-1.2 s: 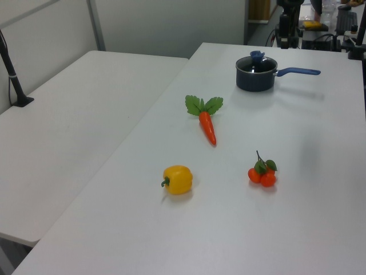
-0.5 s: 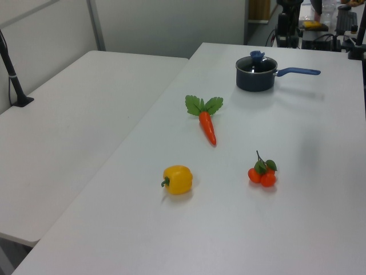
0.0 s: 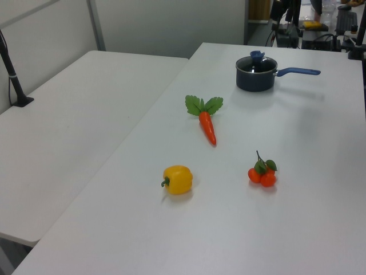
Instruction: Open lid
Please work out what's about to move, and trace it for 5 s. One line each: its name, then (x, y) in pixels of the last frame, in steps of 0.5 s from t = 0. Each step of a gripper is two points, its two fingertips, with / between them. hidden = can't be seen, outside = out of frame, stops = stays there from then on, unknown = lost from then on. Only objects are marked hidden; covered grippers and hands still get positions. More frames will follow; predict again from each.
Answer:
glass lid with blue knob: (257, 64) (257, 64) (257, 64) (257, 64) (257, 64) (256, 63) (256, 61) (256, 63) (256, 80) (252, 110) (242, 122)
gripper: (288, 22)/(275, 30) (279, 27)/(264, 33) (269, 42)/(254, 48) (267, 48)/(253, 55) (265, 52)/(252, 58) (262, 54)/(252, 59) (261, 52)/(251, 56) (259, 45)/(250, 49) (259, 73)/(252, 78) (254, 100)/(249, 107) (243, 112)/(238, 119)

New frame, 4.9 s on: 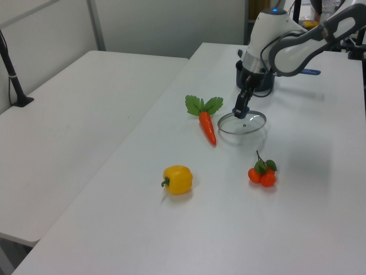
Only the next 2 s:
gripper: (243, 110)/(239, 117) (243, 113)/(239, 121) (246, 112)/(239, 124) (251, 91)/(243, 104) (283, 56)/(276, 70)

